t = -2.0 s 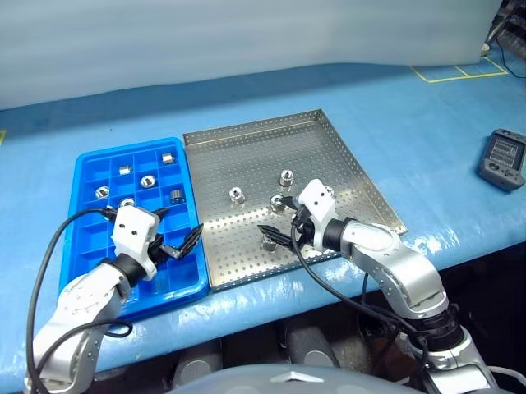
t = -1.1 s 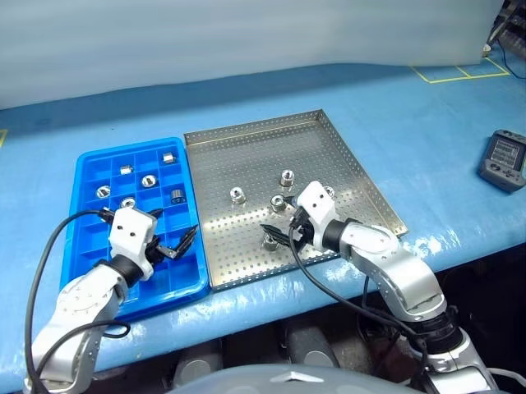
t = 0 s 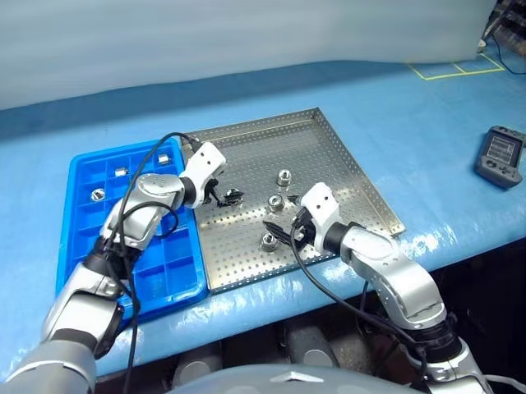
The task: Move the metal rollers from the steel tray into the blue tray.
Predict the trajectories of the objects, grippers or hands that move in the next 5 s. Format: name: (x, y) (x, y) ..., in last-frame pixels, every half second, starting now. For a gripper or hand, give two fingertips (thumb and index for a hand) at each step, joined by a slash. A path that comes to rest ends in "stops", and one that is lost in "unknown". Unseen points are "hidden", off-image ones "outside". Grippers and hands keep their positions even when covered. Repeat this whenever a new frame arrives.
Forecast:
metal roller: (234, 196) (228, 196) (184, 172) hidden hidden hidden (88, 243) (78, 251) stops
metal roller: (269, 242) (264, 240) (267, 242) (273, 243) (277, 244) (275, 242) (265, 240) (261, 240) (261, 242) (245, 195) (240, 187)
metal roller: (276, 204) (270, 203) (275, 204) hidden hidden (284, 204) (273, 203) hidden hidden (265, 202) (266, 202)
metal roller: (284, 178) (278, 176) (282, 177) (291, 179) (295, 179) (294, 179) (280, 177) (273, 176) stops
metal roller: hidden hidden (322, 193) (330, 197) (333, 198) (333, 197) (320, 193) (311, 192) stops
left gripper: (222, 171)/(244, 193) (222, 188)/(233, 199) (174, 167)/(196, 171) (133, 176)/(164, 176) (110, 193)/(152, 192) (167, 167)/(209, 177) (232, 212)/(261, 233) (240, 223)/(265, 247) (235, 228)/(261, 253) (233, 230)/(259, 255) (230, 215)/(257, 238)
right gripper: (263, 221)/(287, 197) (264, 220)/(289, 197) (247, 218)/(272, 193) (236, 218)/(260, 192) (228, 219)/(251, 192) (254, 208)/(279, 184) (283, 215)/(310, 194) (287, 218)/(313, 196) (285, 219)/(312, 197) (283, 216)/(311, 194) (281, 215)/(308, 194)
human hand: outside outside outside outside outside outside (326, 163)/(319, 158) (276, 242)/(248, 235) (274, 246)/(248, 241) (251, 200)/(238, 191) (295, 207)/(277, 185)

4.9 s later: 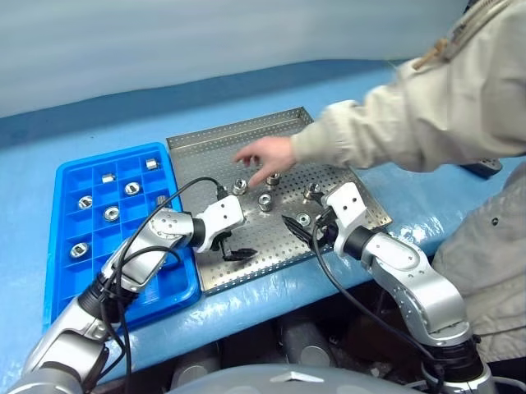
metal roller: (79, 250) (83, 247) (81, 248) (79, 250) (81, 248) hidden (110, 227) hidden (94, 241) (86, 248) (80, 252)
metal roller: (239, 187) (242, 186) (242, 186) (238, 185) (215, 164) (138, 196) (124, 231) hidden hidden (117, 264) (112, 267)
metal roller: (265, 202) (268, 202) (268, 202) (265, 202) (268, 202) hidden hidden hidden (277, 204) (271, 202) (266, 202)
metal roller: (273, 176) (275, 176) (275, 176) (273, 176) (275, 176) (294, 180) (299, 181) (297, 180) (288, 178) (279, 177) (274, 177)
metal roller: (312, 191) (315, 192) (315, 191) (312, 191) (315, 191) (333, 198) (338, 200) (335, 199) hidden (316, 192) (313, 191)
left gripper: (230, 227)/(257, 252) (228, 166)/(256, 181) (231, 173)/(252, 190) (230, 177)/(245, 189) (205, 160)/(224, 167) (126, 196)/(150, 197) (113, 232)/(137, 232) (119, 216)/(161, 217) (186, 185)/(223, 197) (237, 183)/(265, 201) (252, 191)/(275, 210)
right gripper: (281, 215)/(309, 194) (279, 214)/(306, 193) (273, 214)/(301, 193) (267, 214)/(295, 193) (263, 213)/(291, 191) (230, 221)/(253, 193) (219, 228)/(240, 198) (233, 220)/(256, 193) (255, 214)/(281, 191) (270, 215)/(297, 194) (272, 215)/(301, 195)
human hand: (250, 184)/(233, 160) (474, 299)/(454, 287) outside outside outside outside outside outside outside outside outside

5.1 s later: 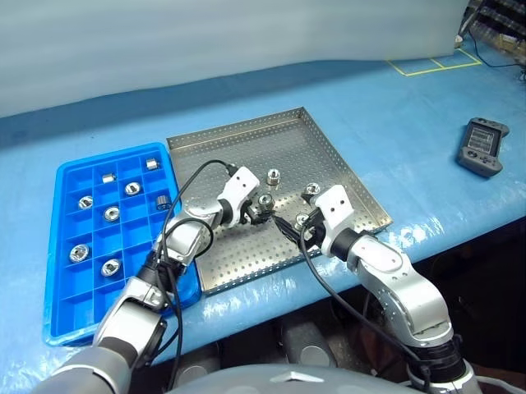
metal roller: (79, 253) (79, 253) (86, 246) (116, 225) (122, 220) (117, 223) (107, 230) (97, 237) stops
metal roller: (111, 268) (111, 268) hidden (143, 243) (148, 239) (141, 245) (134, 250) (126, 254) stops
metal roller: (265, 202) (264, 201) (189, 167) (119, 240) (109, 268) hidden hidden (88, 298) stops
metal roller: (273, 176) (273, 176) (280, 177) (307, 182) (313, 184) (309, 183) hidden hidden hidden (233, 183) (232, 198)
metal roller: (312, 191) (312, 191) (321, 193) (345, 203) (352, 206) (346, 204) (337, 200) (329, 197) stops
metal roller: (302, 221) (302, 221) hidden hidden (338, 235) hidden hidden hidden hidden hidden hidden
left gripper: (254, 192)/(275, 212) (256, 194)/(272, 204) (178, 165)/(200, 169) (108, 240)/(131, 240) (98, 260)/(128, 259) (109, 228)/(159, 230) (166, 210)/(208, 219) (223, 191)/(258, 208) (222, 196)/(256, 212) (225, 200)/(259, 215) (222, 201)/(258, 216)
right gripper: (272, 215)/(301, 195) (269, 215)/(297, 194) (240, 215)/(265, 188) (198, 239)/(215, 202) (193, 250)/(205, 209) (218, 231)/(235, 199) (242, 203)/(268, 183) (267, 174)/(301, 167) (267, 175)/(301, 167) (268, 177)/(302, 170) (261, 180)/(294, 172)
human hand: outside outside outside outside outside outside outside (316, 149)/(311, 139) (283, 179)/(268, 171) (237, 174)/(225, 164) (243, 117)/(234, 111)

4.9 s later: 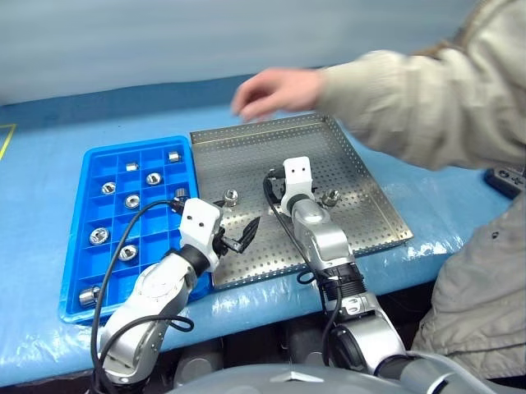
metal roller: (99, 236) (104, 232) (107, 231) (106, 231) (113, 226) (122, 220) (132, 213) (127, 217) (122, 220) (108, 229) (102, 234)
metal roller: (127, 253) (132, 250) (135, 248) (134, 248) (140, 244) (147, 239) (156, 234) hidden hidden (135, 251) (130, 254)
metal roller: (90, 296) (95, 292) (98, 289) (97, 290) hidden hidden hidden hidden (107, 279) (98, 288) (94, 293)
metal roller: (231, 198) (237, 198) (240, 198) (239, 199) (224, 196) (205, 191) (190, 192) (184, 202) (179, 212) (168, 220) (162, 222)
metal roller: (330, 198) (336, 199) (339, 200) (338, 200) (345, 203) (354, 207) (364, 211) (359, 209) (354, 206) hidden (331, 198)
metal roller: hidden hidden (325, 230) (324, 230) (330, 233) (337, 237) (346, 240) hidden hidden hidden (320, 228)
left gripper: (225, 200)/(261, 216) (211, 204)/(247, 216) (202, 206)/(240, 217) (204, 205)/(241, 216) (177, 213)/(218, 218) (144, 222)/(189, 220) (118, 231)/(164, 226) (136, 216)/(180, 215) (154, 201)/(197, 204) (180, 195)/(218, 202) (204, 199)/(240, 212)
right gripper: (268, 178)/(302, 171) (231, 190)/(266, 178) (213, 200)/(245, 187) (227, 202)/(248, 193) (215, 199)/(233, 190) (197, 196)/(214, 185) (181, 199)/(198, 185) (205, 180)/(228, 167) (229, 162)/(258, 148) (273, 167)/(306, 158) (306, 187)/(341, 182)

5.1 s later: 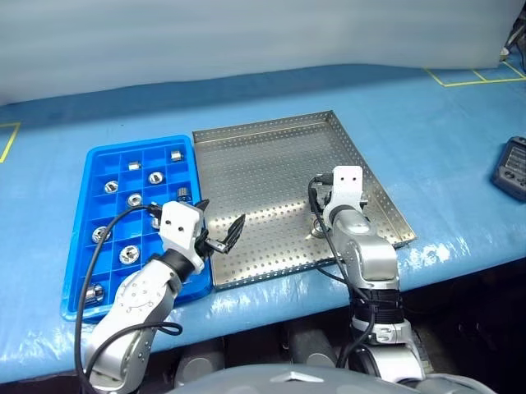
metal roller: (101, 235) (101, 234) (103, 233) (116, 224) (124, 218) (125, 218) (105, 232) (101, 235) (99, 237) (107, 231) (132, 214)
metal roller: (129, 254) (129, 254) (131, 253) (144, 245) (149, 240) (150, 240) (132, 252) (128, 255) (126, 256) (133, 251) (155, 237)
metal roller: (93, 294) (93, 294) (94, 292) (104, 282) (111, 275) (111, 275) (95, 291) (92, 295) (90, 296) (97, 290) (118, 269)
metal roller: (160, 222) (160, 222) hidden (173, 217) (180, 213) (181, 213) (164, 222) (159, 224) (158, 224) (165, 220) (188, 211)
metal roller: (331, 198) (317, 190) (265, 163) (197, 180) (193, 221) (200, 238) (185, 245) hidden hidden (186, 244) (201, 237)
metal roller: (320, 228) (317, 232) hidden hidden (336, 240) hidden (319, 235) (316, 232) (309, 227) (272, 210) (206, 206)
left gripper: (209, 199)/(245, 214) (206, 202)/(242, 215) (184, 204)/(222, 213) (149, 229)/(192, 236) (157, 240)/(201, 250) (170, 227)/(212, 240) (190, 212)/(228, 227) (199, 214)/(236, 230) (200, 219)/(236, 234) (169, 229)/(209, 239) (118, 254)/(168, 254)
right gripper: (312, 191)/(348, 187) (308, 192)/(328, 186) (256, 168)/(275, 158) (192, 190)/(205, 173) (190, 231)/(201, 213) (198, 233)/(220, 202) (264, 201)/(292, 182) (287, 223)/(309, 203) (300, 232)/(316, 218) (264, 215)/(280, 202) (199, 215)/(214, 198)

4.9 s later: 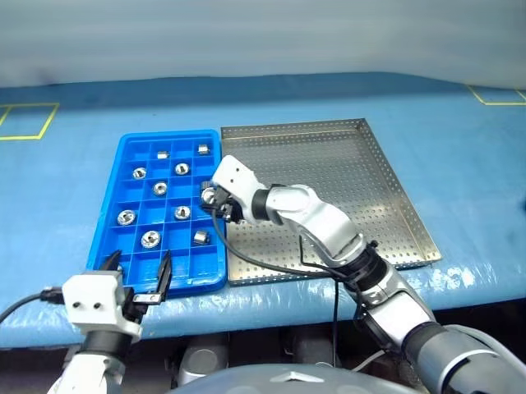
metal roller: (127, 218) (155, 201) (162, 199) (162, 200) (162, 200) (160, 201) (122, 222) (109, 232) (104, 236) (108, 232) (117, 226)
metal roller: (150, 240) (176, 225) (182, 224) (182, 226) (182, 226) (180, 226) (147, 243) (135, 252) (131, 255) hidden hidden
metal roller: (113, 273) (137, 253) (143, 250) (143, 252) (143, 252) (141, 252) (108, 279) (98, 291) (94, 295) (97, 291) (104, 284)
metal roller: (182, 213) (208, 204) (213, 204) (232, 205) (333, 206) (331, 204) hidden (279, 191) (277, 193) (233, 172) (203, 166)
metal roller: (201, 237) hidden hidden hidden hidden (229, 229) (200, 240) (189, 246) (184, 249) (188, 246) (195, 243)
metal roller: (210, 196) (190, 244) (198, 249) (200, 254) (201, 253) (198, 254) (173, 268) hidden hidden hidden (168, 270)
left gripper: (120, 250)/(169, 250) (108, 273)/(160, 267) (115, 263)/(166, 261) (119, 258)/(170, 257) (121, 255)/(172, 254) (130, 245)/(178, 249) (164, 218)/(205, 230) (191, 212)/(229, 229) (205, 211)/(241, 230) (180, 219)/(217, 232) (163, 222)/(204, 232)
right gripper: (203, 206)/(218, 189) (183, 253)/(196, 234) (193, 260)/(205, 239) (194, 263)/(206, 243) (194, 263)/(207, 241) (193, 227)/(214, 197) (247, 159)/(279, 146) (256, 181)/(288, 171) (269, 196)/(287, 188) (226, 177)/(242, 166) (196, 172)/(211, 159)
human hand: outside (510, 253)/(488, 236) (227, 189)/(218, 181) (239, 208)/(224, 198) (331, 213)/(327, 197) outside outside outside outside outside outside

